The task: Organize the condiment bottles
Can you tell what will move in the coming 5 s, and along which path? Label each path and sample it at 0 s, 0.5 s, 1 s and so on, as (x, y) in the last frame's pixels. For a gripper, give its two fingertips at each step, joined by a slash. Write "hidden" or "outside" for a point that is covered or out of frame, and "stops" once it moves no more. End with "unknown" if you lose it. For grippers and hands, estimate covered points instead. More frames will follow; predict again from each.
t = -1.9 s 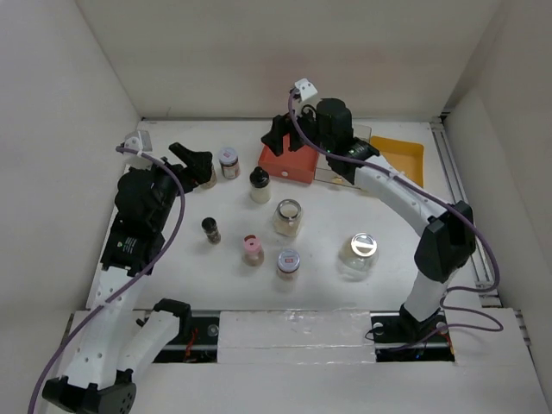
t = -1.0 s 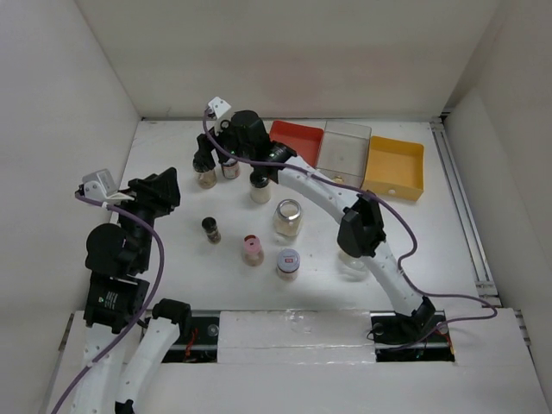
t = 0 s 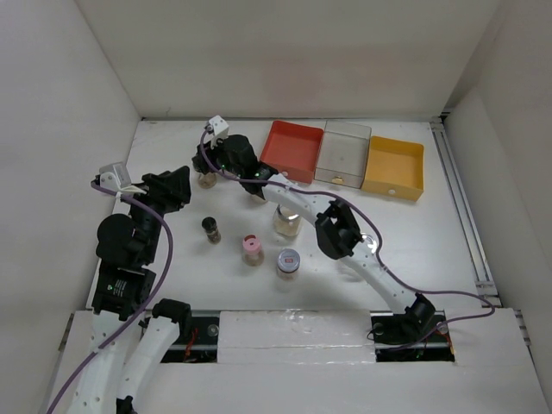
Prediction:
black-capped bottle of brown spice: (204, 173) (204, 171) (204, 158) (244, 116) (279, 106) (287, 134) stops
robot's left gripper: (170, 170)/(186, 166) (171, 170)/(186, 165) (172, 171)/(187, 167) (173, 171)/(188, 166) (178, 168)/(193, 165) (182, 168)/(196, 164) stops
robot's right gripper: (192, 160)/(203, 152) (193, 156)/(199, 152) (193, 148)/(198, 145) (248, 73)/(253, 72) (286, 81)/(292, 81) (285, 110)/(292, 109) (278, 113)/(291, 111) (278, 101)/(301, 98) (246, 155)/(265, 145) (251, 181)/(268, 172) (248, 173)/(264, 165)

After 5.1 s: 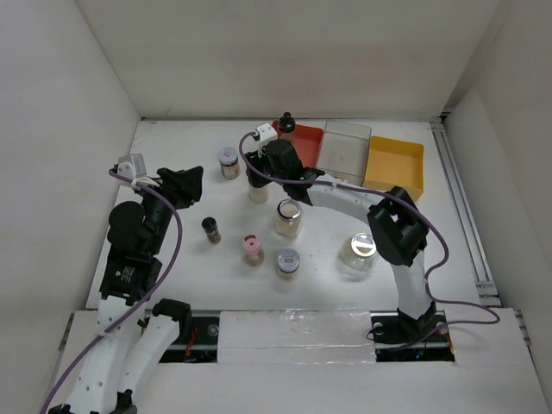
black-capped bottle of white powder: (258, 185) (258, 187) (296, 135) (306, 131) (308, 139) stops
white-lidded jar of dark sauce: (229, 163) (229, 163) (229, 163) (229, 163) (229, 163) (229, 163) (229, 163) (229, 163) (229, 163) (229, 163) (242, 174)
robot's right gripper: (247, 172)/(262, 165) (252, 171)/(259, 168) (296, 117)/(304, 116) (304, 116)/(311, 115) (302, 120)/(318, 119) (287, 128)/(312, 123) (213, 162)/(234, 146) (216, 162)/(237, 149) (218, 161)/(237, 150) (222, 161)/(237, 153) (237, 175)/(254, 166)

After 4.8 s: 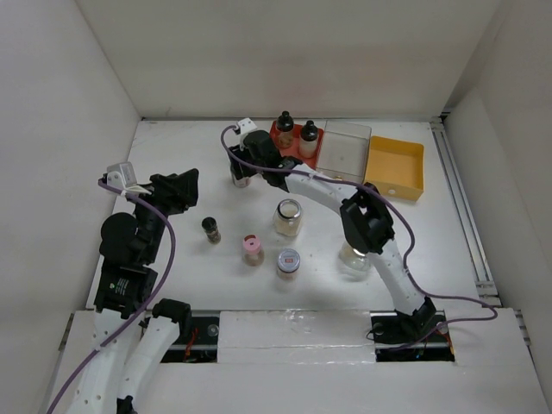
white-lidded jar of dark sauce: (240, 172) (247, 179) (248, 181) (267, 157) (279, 145) (280, 152) stops
white-lidded jar of light sauce: (288, 264) (288, 264) (288, 264) (288, 264) (288, 264) (288, 264) (288, 264) (288, 264) (288, 264) (291, 262) (297, 193)
robot's right gripper: (233, 168)/(248, 161) (236, 176)/(255, 166) (240, 174)/(255, 166) (266, 127)/(282, 122) (272, 140)/(288, 136) (270, 146)/(287, 141) (273, 135)/(294, 129) (273, 244)/(296, 224) (280, 273)/(303, 253) (282, 266)/(298, 252) (288, 153)/(309, 146)

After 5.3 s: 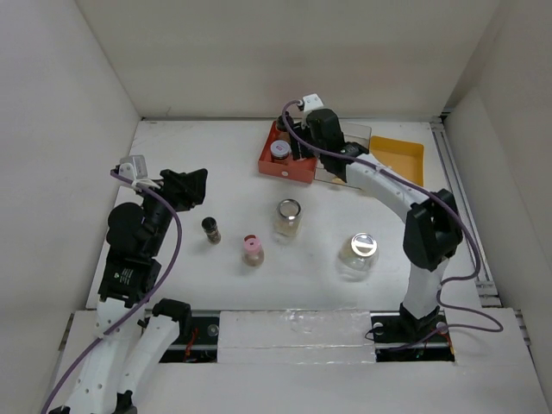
glass jar of beige powder: (288, 218) (288, 218) (288, 218) (288, 218) (288, 218) (288, 218) (288, 218) (288, 216) (288, 211) (332, 163) (343, 135)
robot's left gripper: (187, 172)/(204, 169) (188, 172)/(205, 168) (189, 172)/(208, 168) (188, 169)/(216, 163) (189, 144)/(214, 138) (188, 140)/(211, 137) (196, 165)/(221, 160) (199, 171)/(226, 167) (202, 172)/(229, 169) (208, 172)/(235, 169) (208, 171)/(234, 168)
robot's right gripper: (293, 145)/(312, 139) (297, 146)/(316, 140) (295, 158)/(312, 153) (290, 153)/(313, 147) (286, 164)/(313, 153) (283, 213)/(308, 197) (281, 223)/(304, 207) (276, 217)/(299, 202) (279, 210)/(298, 198) (321, 152)/(345, 148) (336, 131)/(357, 130)

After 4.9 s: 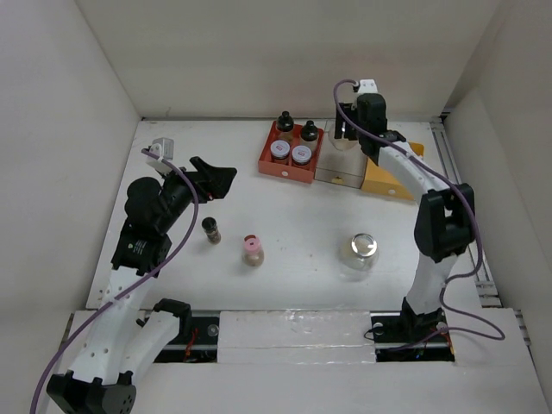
glass jar of beige powder: (344, 133) (338, 144) (341, 139) (346, 139) stops
round glass jar with silver lid: (359, 254) (359, 254) (359, 254) (359, 254) (359, 254) (359, 254) (359, 254) (360, 245) (355, 210) (345, 140) (345, 145)
robot's right gripper: (337, 126)/(359, 125) (330, 141)/(350, 139) (335, 126)/(355, 125) (338, 131)/(361, 130) (337, 134)/(367, 133) (336, 230)/(367, 226) (353, 243)/(385, 245) (352, 239)/(376, 239) (346, 194)/(372, 192) (335, 128)/(359, 127) (339, 134)/(361, 134)

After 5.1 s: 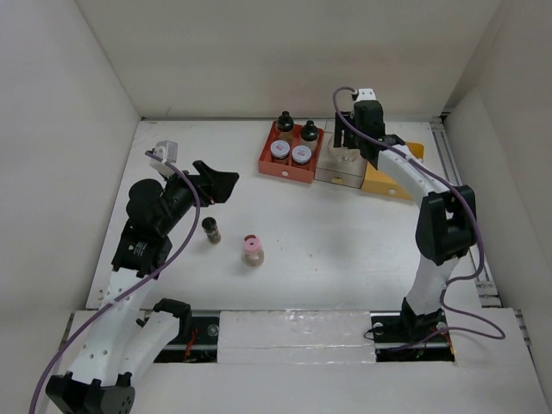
round glass jar with silver lid: (345, 146) (343, 160) stops
pink-capped spice bottle: (253, 250) (253, 250) (253, 250) (253, 250) (252, 249) (288, 201) (373, 109) (394, 139) (384, 152) (382, 157) (382, 157)
robot's left gripper: (211, 175)/(237, 173) (211, 175)/(237, 173) (207, 175)/(234, 172) (180, 170)/(209, 163) (180, 171)/(209, 164) (184, 172)/(212, 166) (191, 172)/(218, 167) (194, 170)/(221, 165) (195, 170)/(222, 165) (195, 170)/(222, 165) (188, 170)/(216, 165)
robot's right gripper: (338, 136)/(360, 136) (335, 152)/(356, 151) (331, 137)/(357, 135) (248, 254)/(259, 225) (246, 258)/(257, 236) (250, 222)/(260, 207) (380, 96)/(400, 96) (388, 138)/(404, 140) (380, 147)/(395, 148) (376, 151)/(399, 153) (332, 121)/(352, 114)

